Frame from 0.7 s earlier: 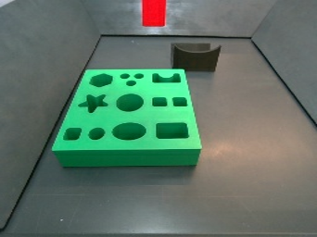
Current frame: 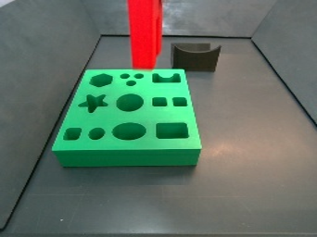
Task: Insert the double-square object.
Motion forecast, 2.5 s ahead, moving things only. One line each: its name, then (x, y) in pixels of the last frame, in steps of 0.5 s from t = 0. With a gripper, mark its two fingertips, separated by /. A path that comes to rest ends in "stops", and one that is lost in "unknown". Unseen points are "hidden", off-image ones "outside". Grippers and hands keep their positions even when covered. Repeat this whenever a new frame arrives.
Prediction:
red double-square peg: (145, 27) (148, 52) (160, 66) (164, 68) (168, 71) (173, 75)
gripper: outside (169, 43)/(146, 39) (184, 63)/(166, 56) (181, 67)/(170, 57) (180, 73)/(176, 62) (188, 78)/(185, 67)

